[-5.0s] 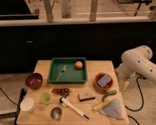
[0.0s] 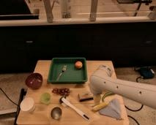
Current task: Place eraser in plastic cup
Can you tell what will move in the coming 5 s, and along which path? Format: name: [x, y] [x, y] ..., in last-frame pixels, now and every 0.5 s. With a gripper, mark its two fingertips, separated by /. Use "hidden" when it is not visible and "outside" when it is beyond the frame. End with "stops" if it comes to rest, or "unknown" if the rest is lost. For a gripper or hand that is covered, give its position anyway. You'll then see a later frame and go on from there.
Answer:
robot's right gripper: [96, 104]/[89, 86] [95, 104]/[88, 87] [94, 105]/[88, 88] [93, 105]/[88, 88] [93, 104]/[89, 87] [93, 104]/[90, 87] [93, 103]/[90, 87] [94, 103]/[91, 88] [94, 102]/[91, 89] [93, 98]/[92, 93] [95, 95]/[94, 94]

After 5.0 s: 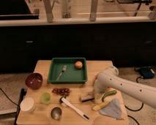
whiteboard eraser: [89, 97] [88, 97] [87, 98] [87, 98] [86, 99] [85, 99] [84, 100] [84, 101] [83, 101] [82, 102] [82, 102]
robot's right gripper: [95, 95]/[94, 94] [93, 94]/[93, 93] [91, 97]/[90, 90] [88, 97]/[86, 91] [86, 103]/[82, 87] [86, 106]/[82, 90] [86, 107]/[83, 90] [86, 108]/[83, 91] [85, 106]/[83, 93] [85, 101]/[84, 97] [86, 100]/[85, 97]

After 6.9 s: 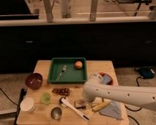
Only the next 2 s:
robot's right gripper: [88, 110]/[83, 95] [88, 111]/[82, 94] [86, 108]/[83, 97] [84, 105]/[83, 102] [84, 103]/[84, 102]

